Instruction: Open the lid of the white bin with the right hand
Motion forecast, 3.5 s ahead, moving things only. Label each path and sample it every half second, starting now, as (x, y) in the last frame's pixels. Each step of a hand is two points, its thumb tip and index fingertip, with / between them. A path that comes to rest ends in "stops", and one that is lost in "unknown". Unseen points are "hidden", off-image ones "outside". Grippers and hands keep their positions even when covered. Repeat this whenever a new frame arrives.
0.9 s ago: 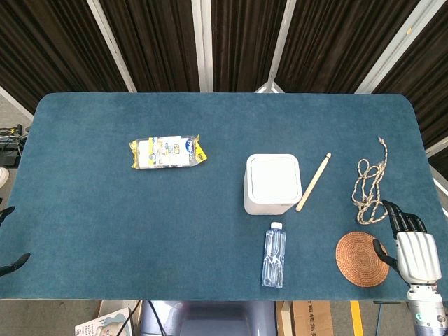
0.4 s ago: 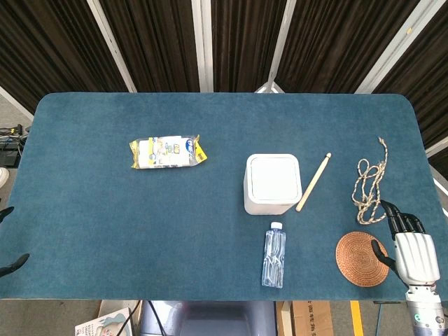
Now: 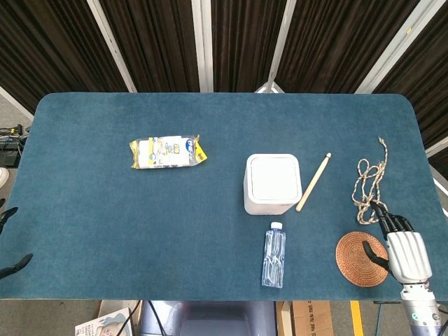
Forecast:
right robot hand: (365, 242)/(370, 202) (352, 225)/(338, 194) (326, 219)/(308, 189) (308, 215)/(289, 187) (300, 216)/(281, 193) (296, 216)/(278, 193) (308, 214)/(294, 185) (342, 218)/(335, 181)

